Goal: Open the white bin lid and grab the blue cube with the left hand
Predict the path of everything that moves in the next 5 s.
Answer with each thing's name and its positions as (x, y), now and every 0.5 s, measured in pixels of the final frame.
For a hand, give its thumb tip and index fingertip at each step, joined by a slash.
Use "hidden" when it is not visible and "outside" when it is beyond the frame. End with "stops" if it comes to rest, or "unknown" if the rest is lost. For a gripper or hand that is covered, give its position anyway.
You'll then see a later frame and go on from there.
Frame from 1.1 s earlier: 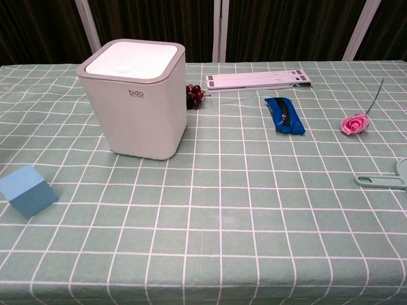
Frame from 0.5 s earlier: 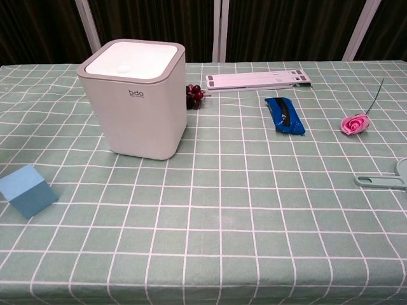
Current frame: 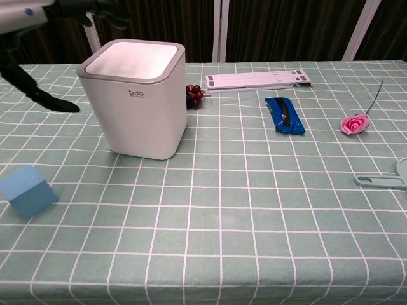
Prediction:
white bin lid: (132, 60) (131, 58) (130, 36) (143, 29) stops
blue cube: (28, 192) (28, 192) (28, 192) (28, 192) (28, 192) (27, 191) (17, 159) (31, 64) (93, 2) hidden hidden
left robot hand: (79, 110)/(126, 26) (99, 129)/(144, 56) (87, 104)/(129, 14) outside (13, 228)/(62, 158) (22, 221)/(56, 169) (20, 176)/(32, 147) (33, 75)/(40, 53) (107, 20)/(124, 0) (127, 46)/(149, 0) outside

